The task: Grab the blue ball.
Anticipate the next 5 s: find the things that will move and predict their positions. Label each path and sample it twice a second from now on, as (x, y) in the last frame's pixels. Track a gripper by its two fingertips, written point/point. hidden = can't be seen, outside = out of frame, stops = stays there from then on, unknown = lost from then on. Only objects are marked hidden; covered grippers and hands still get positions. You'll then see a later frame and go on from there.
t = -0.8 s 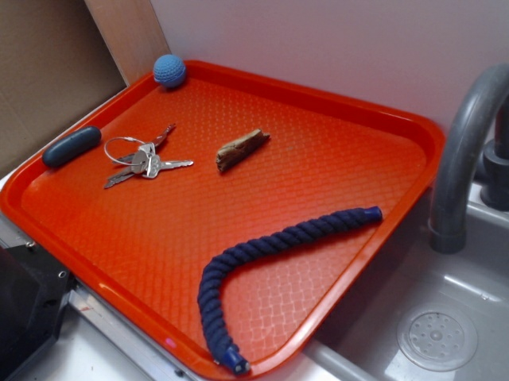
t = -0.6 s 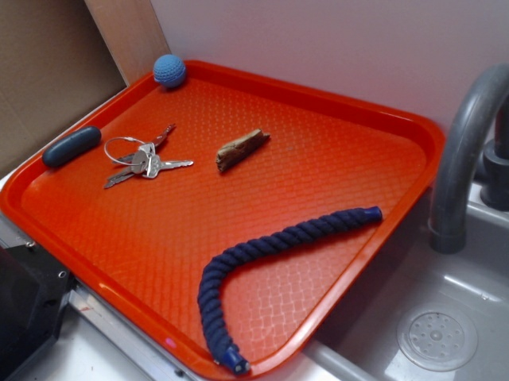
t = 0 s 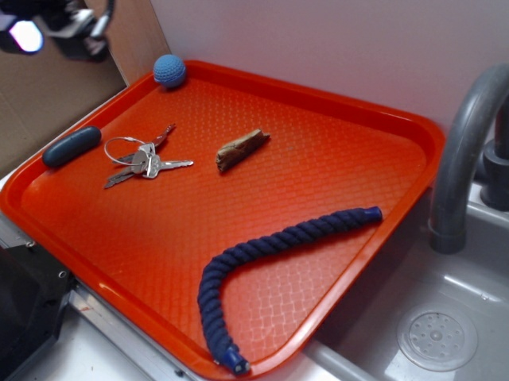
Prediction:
blue crocheted ball: (169, 71) (169, 71) (169, 71) (169, 71) (169, 71) (169, 71) (169, 71) (168, 72) (169, 73) (146, 46) (122, 20)
black robot gripper: (30, 46)/(72, 52) (67, 45)/(109, 46) (118, 53)/(159, 51) (151, 55)/(190, 54) (145, 55)/(183, 57) (143, 63)/(181, 65) (150, 71)/(178, 73) (156, 76)/(175, 79) (158, 77)/(174, 80) (130, 47)/(145, 50) (101, 16)/(116, 18)

